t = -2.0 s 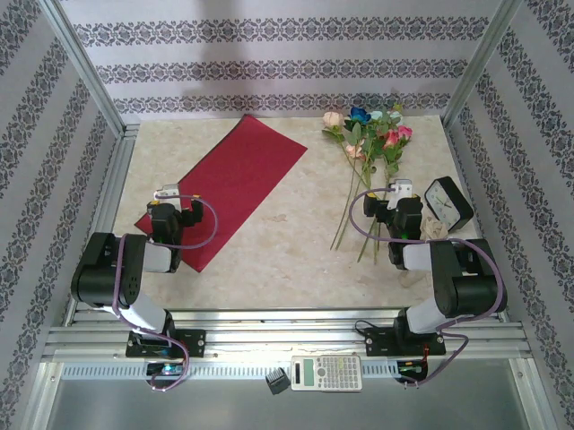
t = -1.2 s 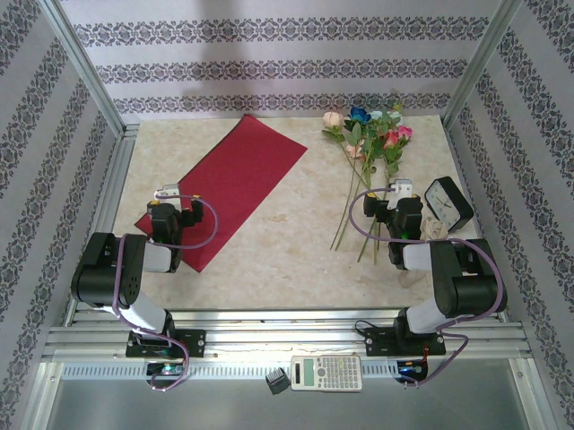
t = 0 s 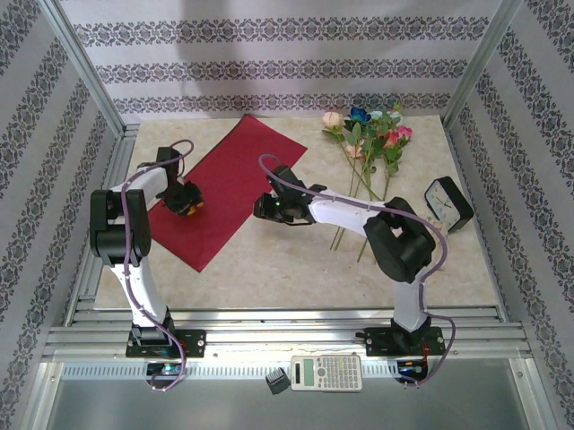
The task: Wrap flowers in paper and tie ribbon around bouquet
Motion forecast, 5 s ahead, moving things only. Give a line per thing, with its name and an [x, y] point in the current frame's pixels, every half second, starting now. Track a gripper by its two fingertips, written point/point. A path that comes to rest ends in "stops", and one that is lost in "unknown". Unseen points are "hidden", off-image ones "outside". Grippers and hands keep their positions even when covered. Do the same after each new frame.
dark red wrapping paper: [222, 192] [266, 202] [273, 201] stops
robot's left gripper: [195, 209]/[199, 205] [243, 223]/[248, 217] [198, 192]/[202, 183] [186, 220]/[188, 216] [190, 232]/[192, 227] [190, 232]/[192, 228] [190, 234]/[192, 227] [190, 235]/[193, 228] [191, 235]/[193, 228] [193, 234]/[195, 228] [195, 235]/[199, 226]
robot's right gripper: [258, 211]/[266, 213] [269, 202]/[278, 205] [246, 232]/[258, 227] [218, 252]/[230, 244] [212, 248]/[225, 241] [204, 248]/[222, 240] [208, 246]/[222, 238] [211, 245]/[221, 240] [202, 242]/[218, 234] [205, 238]/[217, 236] [203, 236]/[215, 235]

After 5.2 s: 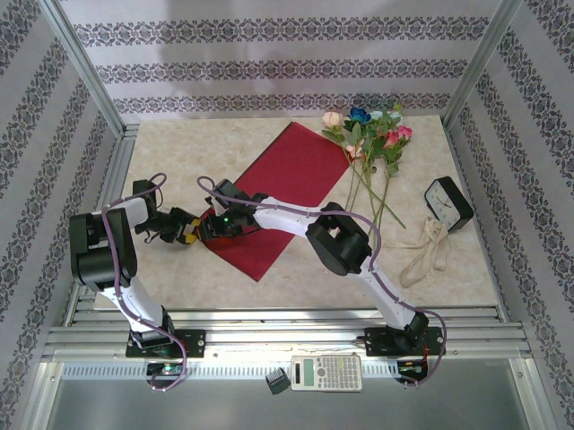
dark red wrapping paper: [273, 201] [273, 201] [273, 201] [274, 202] [275, 201] [276, 201] [279, 204] [284, 212] [305, 213] [284, 210] [272, 206]
robot's left gripper: [196, 236]/[200, 226] [196, 231]/[199, 224] [199, 224]/[199, 224] [210, 214]/[210, 214] [217, 209]/[217, 209] [208, 206]/[215, 193] [237, 233]/[239, 230] [246, 240]/[246, 239] [247, 237]/[247, 237] [227, 227]/[227, 227] [225, 220]/[225, 220]
robot's right gripper: [203, 236]/[215, 235] [204, 236]/[215, 234] [209, 238]/[224, 236] [217, 234]/[236, 226] [224, 228]/[233, 224] [239, 221]/[240, 221] [257, 217]/[257, 217] [294, 239]/[295, 239] [339, 277]/[340, 277] [329, 266]/[344, 271] [304, 234]/[318, 239]

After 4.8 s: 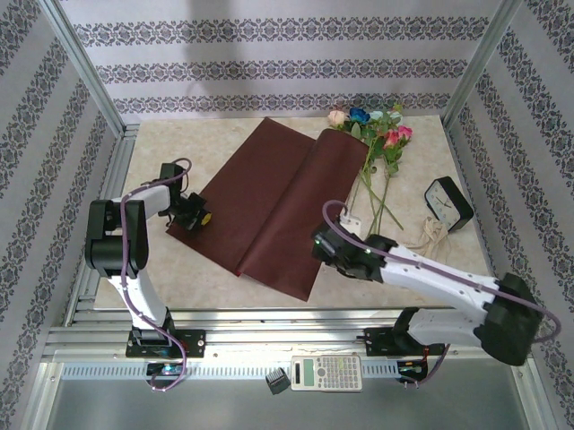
dark red wrapping paper: [271, 206] [274, 207] [272, 209] [271, 211] [269, 211] [255, 219] [244, 222] stops
pale blue flower: [370, 163] [370, 163] [370, 163] [370, 163] [370, 163] [370, 163] [370, 163] [351, 149] [328, 132] [304, 115] [277, 135]
robot's left gripper: [208, 218]/[208, 218] [239, 226]/[239, 226] [222, 212]/[222, 212] [218, 207]/[219, 206] [257, 233]/[257, 232] [235, 248]/[236, 247] [222, 253]/[224, 252] [223, 232]/[226, 229] [226, 231]/[228, 229] [223, 224]/[224, 223] [217, 228]/[218, 228]
robot's right gripper: [320, 247]/[338, 253] [286, 240]/[295, 242] [279, 258]/[289, 260] [282, 242]/[295, 246] [326, 206]/[337, 211] [366, 177]/[377, 184] [361, 176]/[370, 180] [367, 180]/[367, 181] [371, 156]/[372, 156] [299, 147]/[299, 147] [234, 167]/[234, 167]

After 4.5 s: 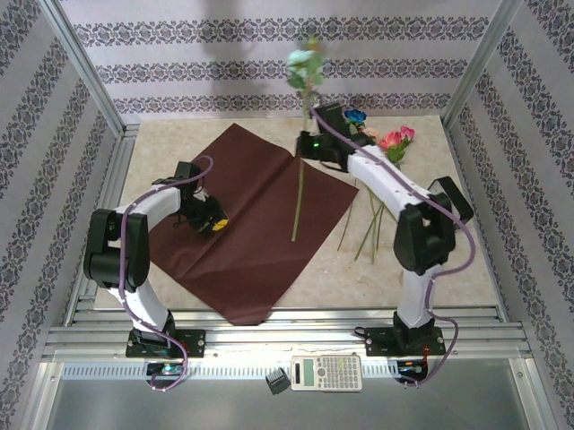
pale blue flower: [304, 115] [277, 135] [250, 154] [228, 170] stops
dark blue rose: [355, 165] [355, 165] [355, 165] [355, 165] [355, 164] [354, 163] [359, 132] [366, 94] [276, 162] [269, 175] [269, 175]
robot's right gripper: [301, 146]/[301, 146] [235, 167]/[235, 167] [226, 178]/[237, 181] [348, 146]/[357, 151] [352, 182]/[360, 185] [350, 176]/[355, 178] [357, 162]/[357, 162] [363, 121]/[363, 122] [276, 179]/[277, 179] [312, 163]/[324, 166] [371, 177]/[381, 179]

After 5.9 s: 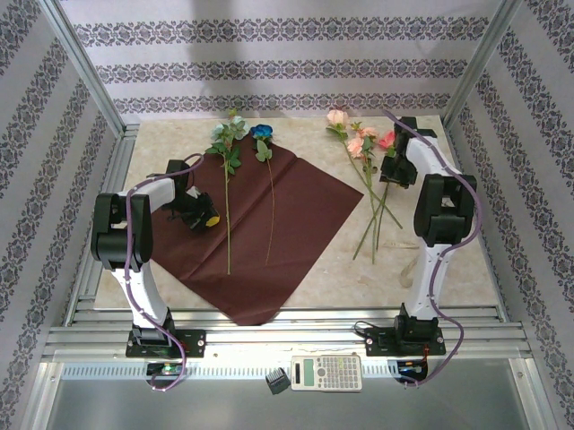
coral red rose: [384, 184] [383, 184] [382, 185] [385, 182] [381, 175] [301, 145] [259, 178] stops
robot's right gripper: [386, 182]/[396, 185] [382, 189]/[388, 191] [384, 189]/[386, 190] [387, 183]/[390, 184] [385, 176]/[385, 176] [308, 150]/[308, 150] [258, 176]/[269, 178] [373, 153]/[384, 157] [351, 170]/[362, 170] [354, 176]/[360, 176] [351, 179]/[360, 177]

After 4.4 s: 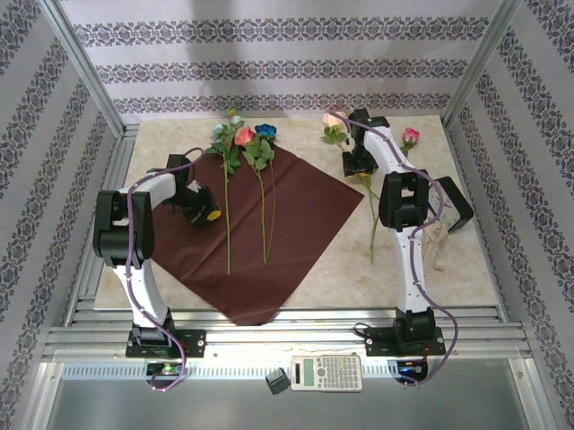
cream rose: [351, 159] [349, 160] [351, 159] [334, 151] [298, 156] [266, 170] stops
peach double-bloom flower: [369, 177] [369, 177] [369, 177] [369, 177] [369, 177] [369, 177] [369, 177] [361, 175] [322, 164] [284, 152] [255, 160]
robot's right gripper: [352, 176]/[361, 175] [353, 179]/[361, 177] [355, 178]/[355, 178] [356, 155]/[357, 155] [260, 173]/[260, 173] [262, 185]/[275, 187] [367, 172]/[378, 175] [366, 185]/[374, 186] [369, 185]/[369, 185] [323, 148]/[323, 148] [252, 168]/[264, 171]

